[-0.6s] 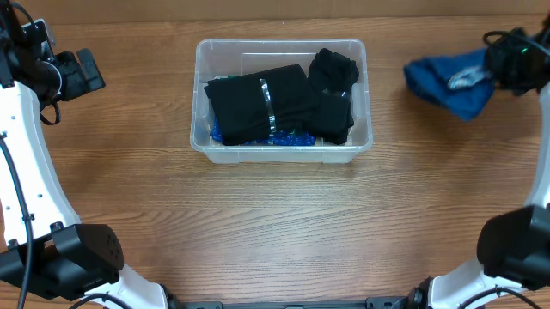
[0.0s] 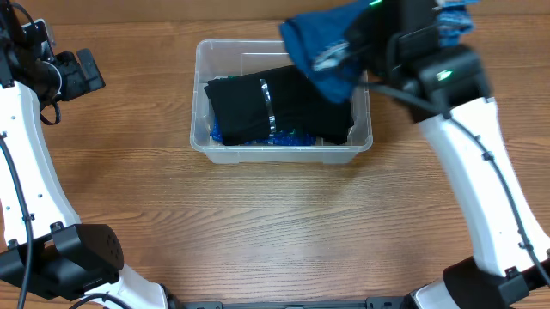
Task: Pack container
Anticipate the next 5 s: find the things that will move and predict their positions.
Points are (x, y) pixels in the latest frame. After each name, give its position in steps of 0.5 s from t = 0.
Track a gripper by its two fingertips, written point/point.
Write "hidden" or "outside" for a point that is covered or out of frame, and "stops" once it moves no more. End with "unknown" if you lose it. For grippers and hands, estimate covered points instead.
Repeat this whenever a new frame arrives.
folded blue jeans: (365, 41) (325, 56) (292, 70) (290, 83) (290, 93) stops
robot's right gripper: (358, 26)/(361, 30) (293, 58)/(295, 62) (271, 60)/(277, 69) (245, 87)/(277, 110) (274, 86)/(274, 86) (250, 98)/(251, 98) (328, 71)/(333, 71) (329, 90)/(334, 90) (423, 40)/(468, 59) (471, 46)/(512, 75) (471, 46)/(511, 75)

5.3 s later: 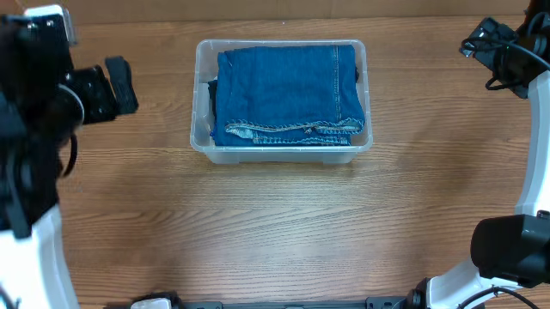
robot's left gripper: (61, 77)/(125, 66) (107, 115)/(169, 123) (144, 167)/(195, 175) (146, 181)/(193, 182) stops
robot's right gripper: (471, 46)/(511, 75) (471, 46)/(511, 75) (471, 46)/(511, 75) (471, 46)/(511, 75) (471, 46)/(511, 75) (493, 3)/(548, 29) (416, 138)/(467, 130) (400, 165)/(444, 161) (395, 172)/(437, 172) stops

